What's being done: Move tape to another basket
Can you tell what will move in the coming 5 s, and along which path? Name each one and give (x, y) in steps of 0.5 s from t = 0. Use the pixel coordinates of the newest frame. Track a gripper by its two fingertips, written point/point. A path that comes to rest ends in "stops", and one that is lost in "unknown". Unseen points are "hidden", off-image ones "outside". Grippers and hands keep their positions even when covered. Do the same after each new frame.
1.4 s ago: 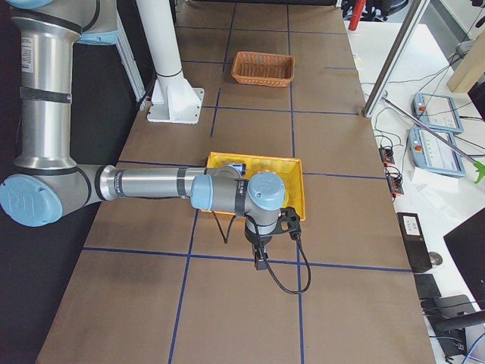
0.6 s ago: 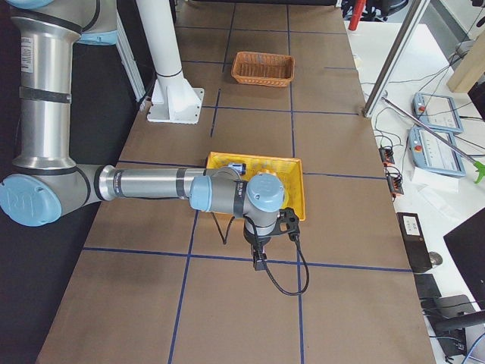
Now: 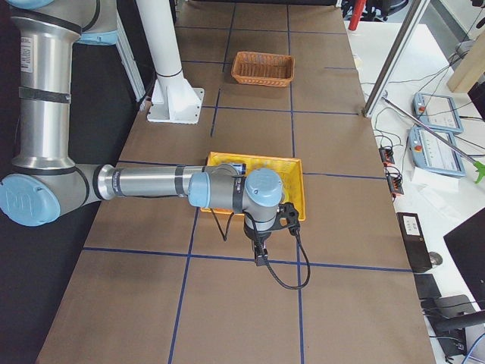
yellow tape roll: (274, 201) (274, 201) (274, 201) (274, 201) (274, 201) (274, 201) (274, 201) (274, 200) (274, 199) (276, 189) (280, 170)
robot's right gripper: (253, 233)/(258, 260) (267, 211)/(276, 236) (277, 189)/(290, 209) (281, 180)/(295, 198) (281, 189)/(294, 207) (277, 197)/(290, 214) (274, 199)/(286, 215) (274, 197)/(285, 212) (279, 203)/(281, 206) (281, 201)/(283, 205) (286, 179)/(288, 182)

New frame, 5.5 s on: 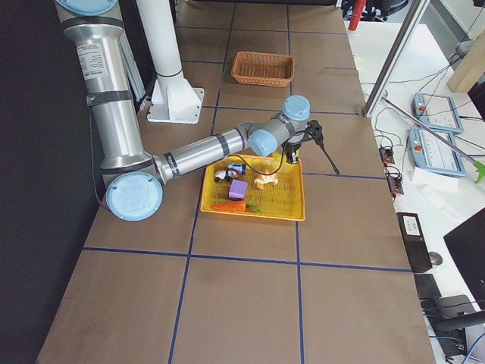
yellow tape roll: (284, 152) (279, 125) (273, 97) (268, 69) (252, 57) (244, 50) (238, 45) (232, 39) (228, 32) (226, 29) (225, 28)
robot's left gripper: outside outside/(277, 5) (282, 14)/(277, 18) (277, 30)/(275, 31) (269, 37)/(268, 31) (255, 30)/(255, 16) (240, 25)/(240, 6) (237, 22)/(237, 1) (234, 24)/(235, 3) (228, 26)/(229, 5) (226, 27)/(227, 5)
robot's right gripper: (289, 146)/(290, 150) (286, 121)/(287, 124) (282, 99)/(282, 103) (270, 78)/(270, 82) (253, 65)/(253, 69) (246, 61)/(246, 65) (239, 54)/(240, 58) (233, 45)/(234, 49) (229, 39)/(230, 43) stops

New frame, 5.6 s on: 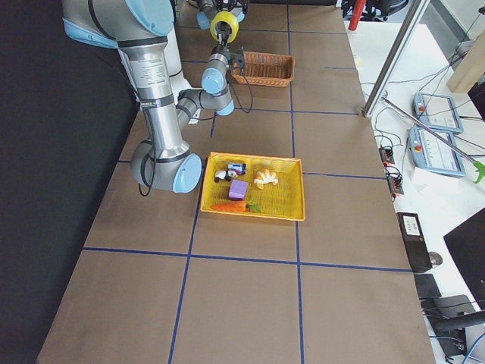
yellow tape roll: (224, 27) (224, 27) (223, 27) (222, 26) (225, 24) (241, 24) (249, 35) (257, 47) (265, 58) (265, 58) (264, 68)
robot's left gripper: (226, 28)/(227, 6) (225, 25)/(226, 13) (226, 21)/(226, 16) (227, 19)/(227, 14) (231, 17)/(231, 12) (244, 15)/(245, 10) (258, 39)/(259, 36) (266, 60)/(267, 59) (269, 64)/(270, 65) (267, 68)/(268, 69) (265, 69)/(265, 73)
robot's right gripper: (227, 36)/(228, 40) (227, 36)/(228, 40) (228, 32)/(230, 43) (227, 29)/(230, 48) (228, 29)/(231, 49) (239, 42)/(241, 62) (265, 64)/(263, 85) (275, 91)/(273, 110) (280, 111)/(281, 129) (279, 120)/(283, 138) (279, 122)/(283, 139)

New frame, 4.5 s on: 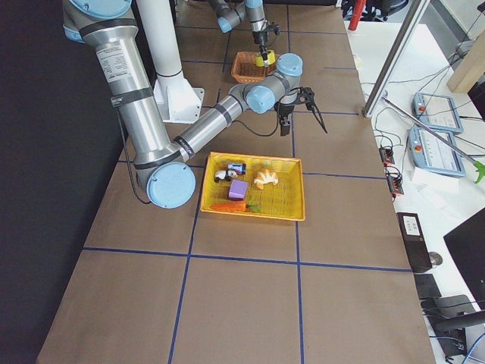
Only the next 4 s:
yellow tape roll: (265, 58) (264, 68) stops
robot's left gripper: (267, 68)/(268, 69) (265, 69)/(265, 73) (268, 57)/(264, 65) (281, 27)/(275, 34) (287, 0)/(281, 7) outside outside stops
robot's right gripper: (279, 121)/(283, 138) (279, 122)/(283, 139) (280, 127)/(284, 145) (280, 156)/(287, 176) (268, 193)/(276, 215) (250, 219)/(252, 245) (242, 225)/(241, 251) stops

